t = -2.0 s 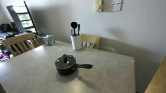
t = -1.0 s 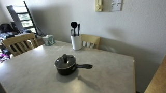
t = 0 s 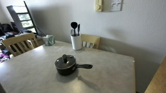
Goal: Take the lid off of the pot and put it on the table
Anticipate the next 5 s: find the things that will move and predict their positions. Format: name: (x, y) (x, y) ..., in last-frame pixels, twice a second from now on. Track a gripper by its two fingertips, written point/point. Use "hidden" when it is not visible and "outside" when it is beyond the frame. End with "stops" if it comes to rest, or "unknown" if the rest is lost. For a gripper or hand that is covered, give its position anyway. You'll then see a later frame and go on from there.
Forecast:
gripper: outside/(3, 35) outside/(3, 35) (7, 44)/(5, 39) (17, 47)/(7, 43) (19, 47)/(7, 44) (45, 45)/(27, 46) (57, 46)/(40, 46) (59, 48)/(43, 50) (64, 52)/(51, 55) (67, 54)/(54, 57) (66, 55)/(54, 58)

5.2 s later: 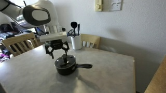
glass pot lid with black knob: (65, 61) (65, 61) (65, 61) (65, 61) (63, 58) (58, 54) (51, 52) (48, 54) (47, 59) (49, 58) (49, 57)
gripper: (66, 56)/(54, 59) (69, 57)/(57, 59) (70, 58)/(60, 59) (68, 59)/(63, 59) (66, 56)/(61, 57) (61, 50)/(56, 51) (52, 49)/(48, 50) (50, 52)/(46, 52) (49, 57)/(46, 56) (50, 56)/(48, 55) (50, 55)/(48, 55)

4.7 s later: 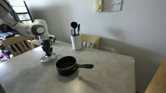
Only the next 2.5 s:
gripper: (50, 56)/(48, 55) (50, 55)/(48, 55) (52, 55)/(49, 54) (52, 55)/(48, 55) (52, 51)/(45, 51) (50, 46)/(42, 46)

